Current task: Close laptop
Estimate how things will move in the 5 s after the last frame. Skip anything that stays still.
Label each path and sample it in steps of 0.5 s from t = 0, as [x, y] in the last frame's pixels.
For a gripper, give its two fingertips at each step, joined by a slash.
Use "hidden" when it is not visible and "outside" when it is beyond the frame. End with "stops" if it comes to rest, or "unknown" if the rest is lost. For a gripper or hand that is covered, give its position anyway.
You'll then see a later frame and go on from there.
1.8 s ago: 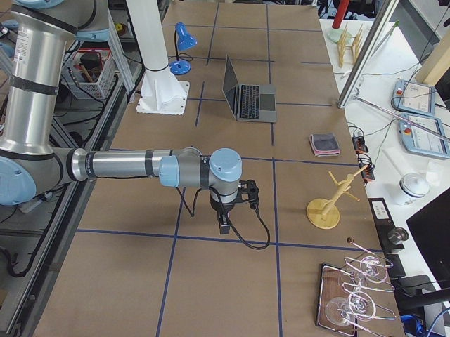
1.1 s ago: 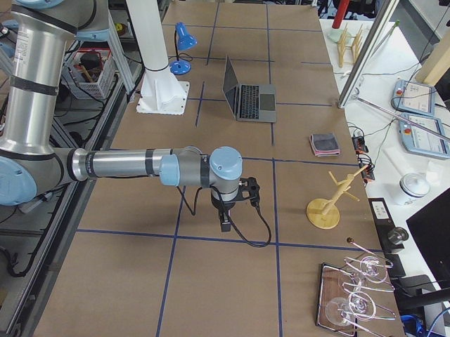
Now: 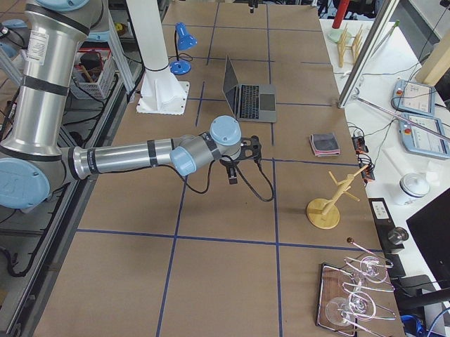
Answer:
left gripper: [233, 184]/[233, 182] [221, 161]/[221, 159] [209, 139]/[209, 137] [208, 126]/[208, 125] [206, 113]/[206, 112] [205, 100]/[205, 99] [211, 98]/[211, 96] [217, 95]/[217, 93] [223, 92]/[223, 91] [230, 92]/[230, 91] [238, 97]/[238, 95]
right gripper: [252, 13]/[252, 12] [242, 29]/[243, 28] [233, 45]/[234, 43] [228, 52]/[229, 51] [222, 60]/[223, 59] [217, 67]/[217, 66] [220, 65]/[220, 64] [223, 63]/[223, 61] [226, 60]/[226, 59] [236, 60]/[236, 59] [244, 64]/[244, 63]

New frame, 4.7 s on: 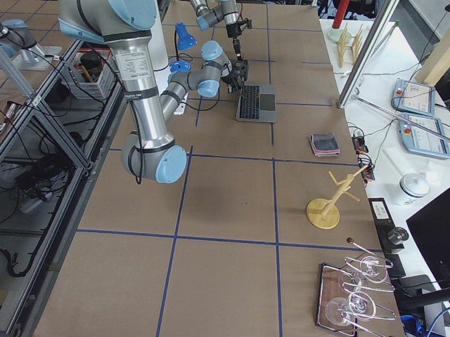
left gripper: [233, 93]/[233, 91] [242, 99]/[242, 98] [250, 106]/[250, 104] [258, 112]/[258, 111] [258, 122]/[258, 121] [258, 140]/[259, 139] [259, 176]/[261, 174] [248, 209]/[249, 207] [238, 226]/[239, 224] [235, 230]/[236, 227] [233, 233]/[233, 231]
right gripper: [240, 60]/[240, 59] [247, 67]/[247, 66] [254, 74]/[254, 72] [261, 80]/[261, 79] [258, 67]/[258, 65] [256, 48]/[256, 46] [253, 19]/[253, 18] outside outside outside outside

